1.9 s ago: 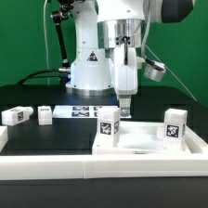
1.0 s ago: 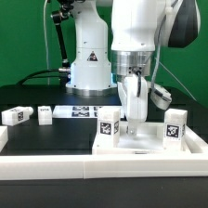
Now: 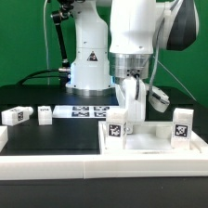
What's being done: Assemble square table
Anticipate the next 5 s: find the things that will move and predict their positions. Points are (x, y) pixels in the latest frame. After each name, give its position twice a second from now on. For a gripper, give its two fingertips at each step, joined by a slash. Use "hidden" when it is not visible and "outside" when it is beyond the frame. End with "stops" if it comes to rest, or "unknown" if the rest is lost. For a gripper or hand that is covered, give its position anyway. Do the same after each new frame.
white square tabletop: (145, 139) (146, 139) (139, 138) (130, 137) (125, 135) (127, 133) (132, 132) (131, 131) (124, 129) (114, 129) (104, 128)
white table leg with tags: (116, 129) (118, 130) (120, 130) (125, 129) (132, 127) (149, 125) (165, 123) (166, 117) (162, 113) (154, 109) (143, 106)
white table leg with tags: (182, 129) (183, 129) (180, 126) (172, 120) (167, 116) (166, 111) (164, 108) (151, 105) (140, 102) hidden hidden
gripper: (127, 131)/(128, 132) (127, 131)/(128, 132) (117, 130)/(118, 131) (97, 130)/(99, 131) (90, 130)/(92, 130) (86, 130)/(89, 130) (93, 133)/(96, 133) (91, 133)/(94, 133) (89, 132)/(92, 132) (96, 137)/(98, 136) (94, 137)/(95, 136)

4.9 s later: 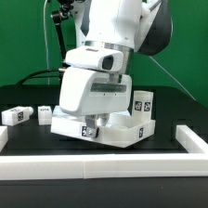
white square tabletop: (104, 128) (106, 130) (113, 133) (133, 137) (146, 139) stops
white table leg with tags: (143, 106) hidden hidden hidden hidden hidden hidden (166, 113) stops
white table leg with tags: hidden (80, 105) (80, 106) (98, 108) (112, 111) stops
gripper: (93, 137)/(95, 136) (116, 140)/(115, 140) (115, 142)/(114, 141) (149, 149)/(148, 148) (159, 151)/(158, 150) (151, 146)/(146, 139) (109, 102)/(108, 98) (84, 93)/(89, 91) (58, 103)/(81, 102) (55, 109)/(84, 109) (35, 104)/(67, 104)

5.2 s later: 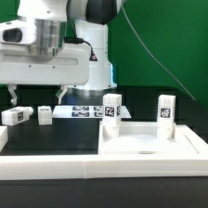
gripper: (21, 104)/(53, 103) (31, 108)/(62, 108) (37, 110)/(67, 109) (37, 111)/(67, 109) (33, 112)/(62, 108) (31, 115)/(60, 112) (28, 118)/(57, 114) (29, 121)/(57, 118) (30, 122)/(58, 119) (30, 121)/(57, 119) (35, 121)/(52, 119)

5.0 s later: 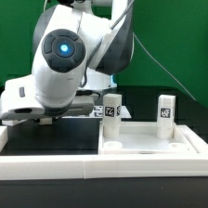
white table leg with tags: (46, 115) (47, 109) (49, 102) (49, 96) (49, 91) (48, 94) (47, 99) (64, 98) (85, 97) (106, 97) (109, 98)
gripper: (35, 121)/(52, 119) (38, 120)/(50, 119) (41, 106)/(54, 105) (40, 100)/(54, 99) (41, 90)/(56, 90) (39, 92)/(54, 92) (38, 90)/(54, 91) (67, 88)/(83, 89) (75, 86)/(91, 87) (100, 83)/(117, 85) (104, 83)/(120, 85)

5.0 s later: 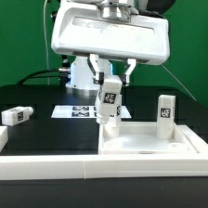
white table leg with tags: (109, 98) (139, 100) (145, 104) (158, 107) (173, 110) (179, 113) (180, 115) (183, 121) (183, 125) stops
gripper: (104, 83)/(120, 85) (139, 85)/(156, 86) (134, 88)/(152, 89) (160, 91)/(177, 91) (170, 94)/(187, 94) (173, 95)/(190, 95) (173, 97)/(190, 97) (176, 103)/(192, 103) (179, 111)/(195, 111) (178, 113)/(196, 113) (169, 114)/(204, 114)

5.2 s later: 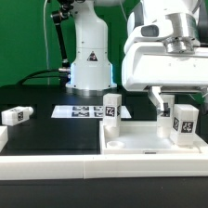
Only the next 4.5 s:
gripper: (168, 113)/(204, 113) (169, 108)/(205, 108) (170, 115)/(204, 113) (168, 115)/(203, 112) (172, 114)/(197, 112) (177, 114)/(193, 113) (176, 113)/(194, 114) (181, 113)/(197, 116) (182, 113)/(196, 117) (174, 112)/outside

